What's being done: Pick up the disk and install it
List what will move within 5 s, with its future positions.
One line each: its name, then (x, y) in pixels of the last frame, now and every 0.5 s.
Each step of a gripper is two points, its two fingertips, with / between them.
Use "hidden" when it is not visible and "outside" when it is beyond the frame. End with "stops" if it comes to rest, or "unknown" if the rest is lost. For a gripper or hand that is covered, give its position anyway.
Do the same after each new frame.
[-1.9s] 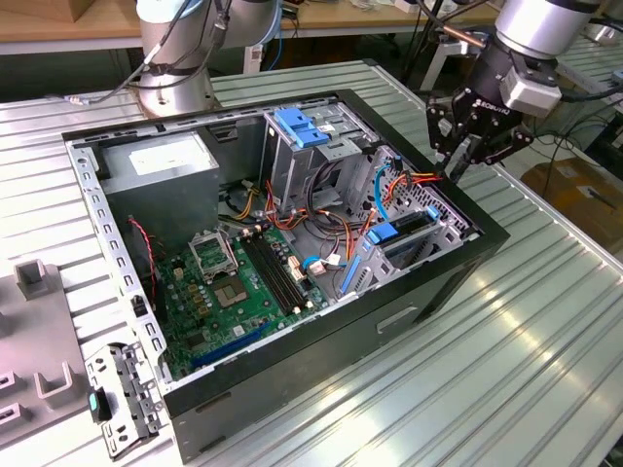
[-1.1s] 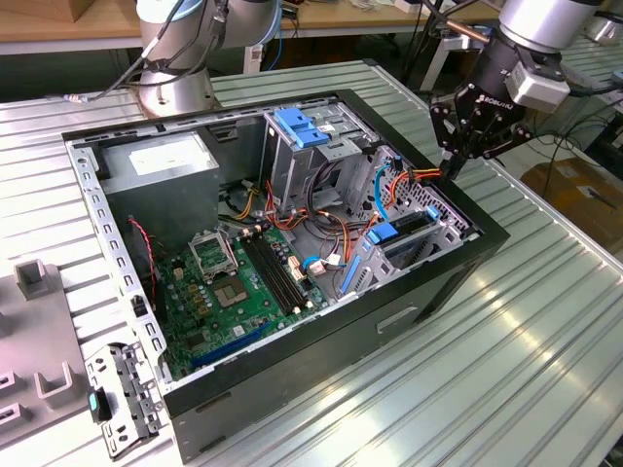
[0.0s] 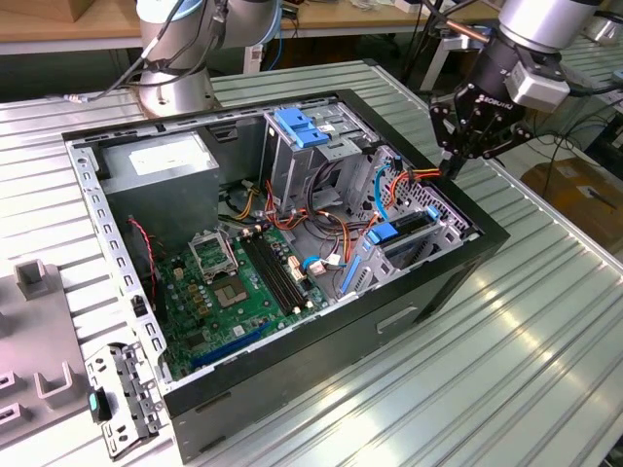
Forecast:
gripper: (445, 170)/(450, 171) (442, 171)/(447, 172) (442, 171)/(446, 172) (442, 171)/(446, 172) (442, 171)/(446, 173) (438, 172)/(443, 174) (434, 174)/(439, 175) stops

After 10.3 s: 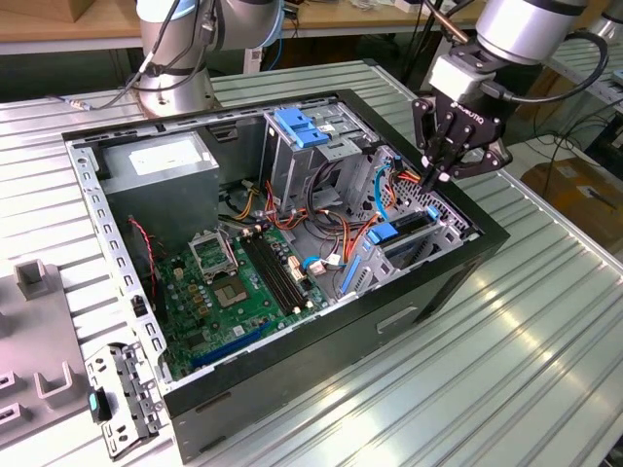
SATA power cable with black connector: (407, 180) (407, 180) (406, 181) (404, 183) (402, 189) (401, 192) stops
gripper: (428, 182)/(431, 185) (427, 182)/(431, 185) (425, 183)/(429, 186) (422, 185)/(426, 189) (420, 195)/(424, 198) (417, 199)/(421, 202) (415, 201)/(419, 205) stops

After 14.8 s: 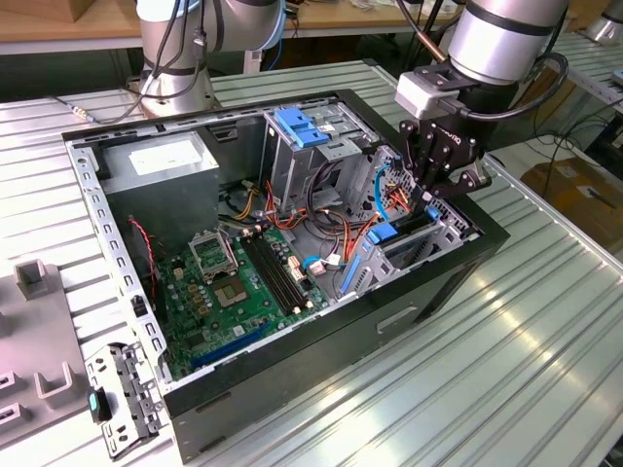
gripper: (418, 204)/(418, 205) (418, 204)/(418, 204) (417, 204)/(417, 205) (412, 206)/(412, 207) (412, 205)/(413, 205) (416, 198)/(416, 198) (417, 196)/(417, 196) (415, 195)/(415, 195) (418, 183)/(418, 183) (416, 176)/(416, 177) (414, 174)/(414, 174)

